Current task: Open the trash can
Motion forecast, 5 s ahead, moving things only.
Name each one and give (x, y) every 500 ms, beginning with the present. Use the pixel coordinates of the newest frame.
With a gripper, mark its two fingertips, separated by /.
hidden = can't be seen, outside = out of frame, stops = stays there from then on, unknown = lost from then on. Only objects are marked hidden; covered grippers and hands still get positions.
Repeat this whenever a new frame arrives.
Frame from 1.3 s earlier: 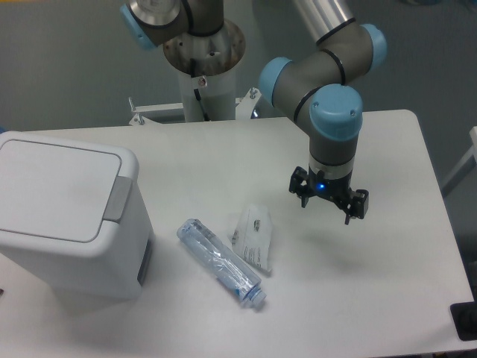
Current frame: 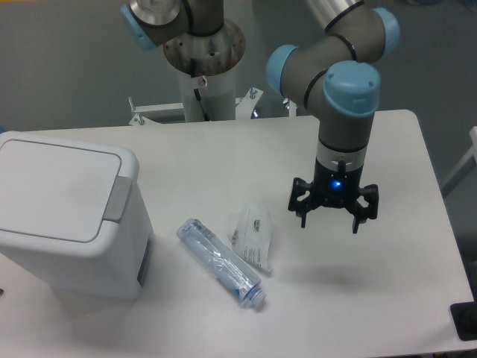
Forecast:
white trash can lid: (57, 191) (57, 191) (57, 191) (57, 191) (57, 191) (48, 182) (16, 159) (3, 151) stops
gripper: (351, 224)/(305, 219) (334, 241)/(284, 237) (276, 251)/(220, 247) (203, 231)/(147, 221) (180, 212)/(126, 201) (180, 213)/(126, 202) (181, 215)/(127, 204) (197, 214)/(140, 203) (303, 222)/(251, 220) (349, 222)/(300, 219) (366, 210)/(322, 200)

